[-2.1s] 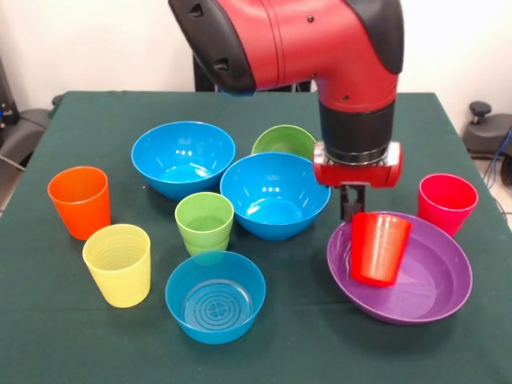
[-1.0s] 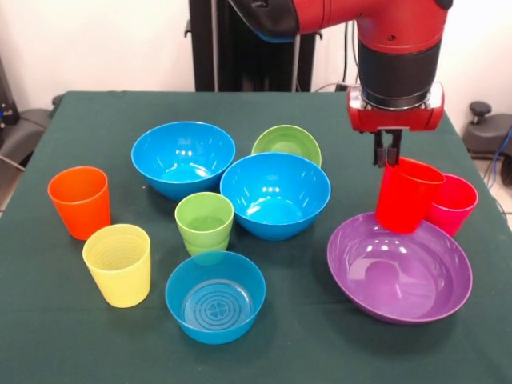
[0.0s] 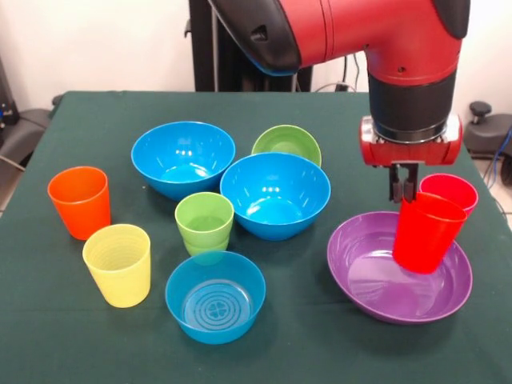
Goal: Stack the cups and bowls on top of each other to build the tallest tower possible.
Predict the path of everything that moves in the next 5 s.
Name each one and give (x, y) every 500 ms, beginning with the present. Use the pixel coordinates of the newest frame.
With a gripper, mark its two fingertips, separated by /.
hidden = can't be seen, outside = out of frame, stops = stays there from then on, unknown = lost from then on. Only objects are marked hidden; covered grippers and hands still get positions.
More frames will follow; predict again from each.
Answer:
red cup: (427, 232) (425, 247) (421, 249) (422, 248) (421, 247) (405, 230) (353, 174) (320, 165) (314, 152) (310, 146) (288, 164)
gripper: (405, 199)/(405, 199) (403, 216)/(403, 216) (398, 220)/(398, 220) (397, 221)/(397, 221) (395, 222)/(395, 222) (387, 202)/(387, 202) (333, 146)/(333, 146) (295, 141)/(295, 141) (294, 127)/(294, 127) (290, 123)/(290, 123) (270, 140)/(270, 140)

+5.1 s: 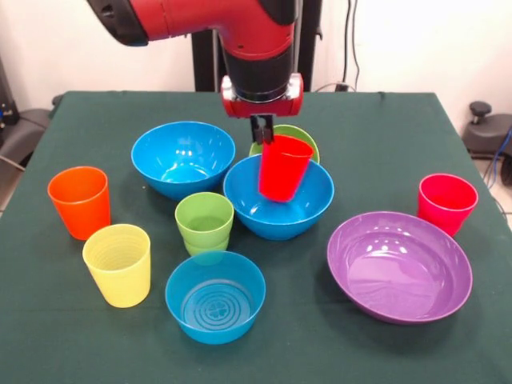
red cup: (284, 167) (282, 182) (288, 186) (287, 188) (286, 189) (286, 188) (284, 179) stops
gripper: (267, 142)/(267, 142) (264, 157)/(264, 157) (265, 170)/(265, 170) (264, 179)/(264, 179) (261, 182)/(261, 182) (263, 176)/(263, 176) (261, 166)/(261, 166) stops

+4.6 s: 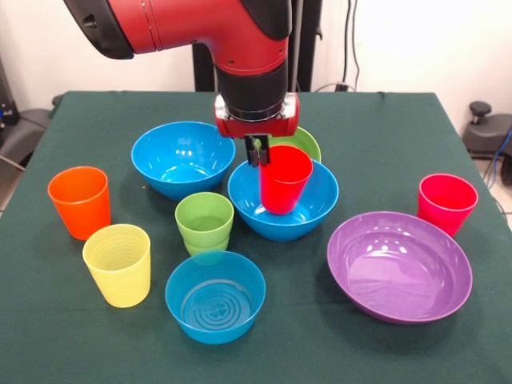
red cup: (285, 178) (285, 178) (278, 184) stops
gripper: (262, 166)/(262, 166) (262, 166)/(262, 166) (265, 166)/(262, 167) (284, 169)/(257, 170) (288, 168)/(261, 169) (289, 141)/(259, 142) (296, 101)/(264, 102) (392, 122)/(359, 125) (455, 143)/(423, 146) (420, 173)/(389, 174) (433, 184)/(399, 185)

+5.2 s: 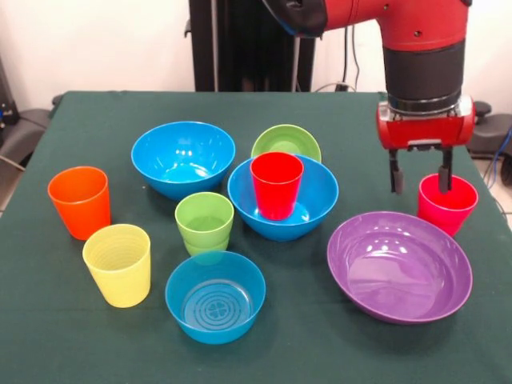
shallow purple bowl: (399, 268) (399, 268) (399, 268) (399, 268) (400, 269) (393, 276) (382, 284) stops
gripper: (438, 188)/(404, 189) (433, 216)/(398, 216) (441, 228)/(408, 227) (462, 220)/(429, 220) (445, 225)/(413, 224) (428, 235)/(397, 233) (392, 237)/(360, 232) (346, 229)/(315, 222) (361, 232)/(328, 226) (374, 242)/(338, 236) (382, 245)/(344, 239)

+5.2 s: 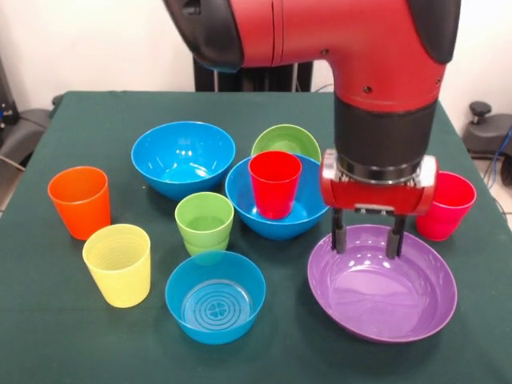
gripper: (386, 253)/(347, 249) (381, 299)/(342, 301) (385, 297)/(361, 317) (378, 259)/(357, 280) (365, 247)/(342, 267) (348, 247)/(323, 266) (340, 249)/(315, 267) (341, 259)/(315, 277) (324, 275)/(296, 291) (309, 275)/(277, 283) (306, 274)/(273, 278)

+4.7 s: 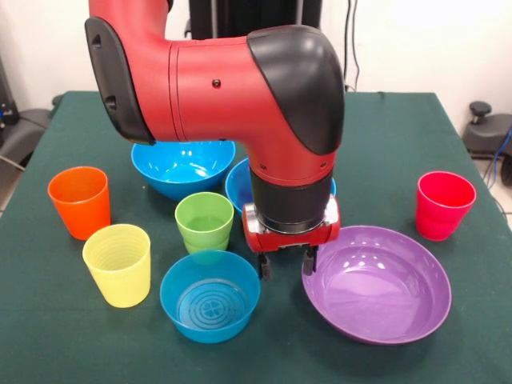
gripper: (306, 274)/(273, 278) (306, 274)/(274, 277) (310, 274)/(277, 278) (311, 272)/(279, 276) (314, 272)/(282, 276) (318, 278)/(286, 282) (322, 277)/(290, 282) (332, 276)/(301, 281) (340, 276)/(309, 281) stops

